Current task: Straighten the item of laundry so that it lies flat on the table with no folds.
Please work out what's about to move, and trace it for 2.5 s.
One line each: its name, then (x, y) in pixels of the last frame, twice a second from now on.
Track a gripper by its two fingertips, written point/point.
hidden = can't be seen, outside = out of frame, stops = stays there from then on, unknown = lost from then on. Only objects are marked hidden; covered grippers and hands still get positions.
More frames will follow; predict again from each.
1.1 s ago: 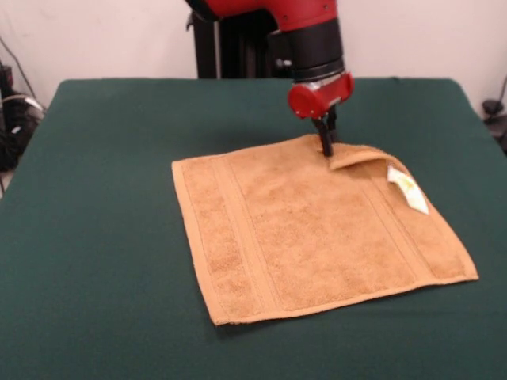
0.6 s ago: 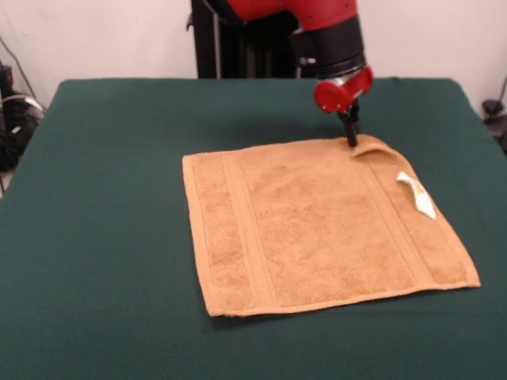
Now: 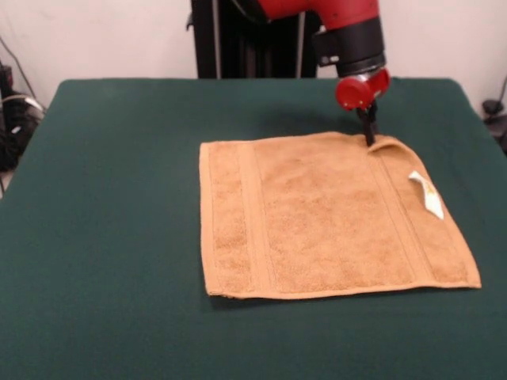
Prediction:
robot gripper: (371, 146)/(375, 136) (368, 148)/(375, 136) (363, 151)/(374, 135) (360, 150)/(372, 132) (337, 129)/(353, 113) (303, 101)/(324, 89)

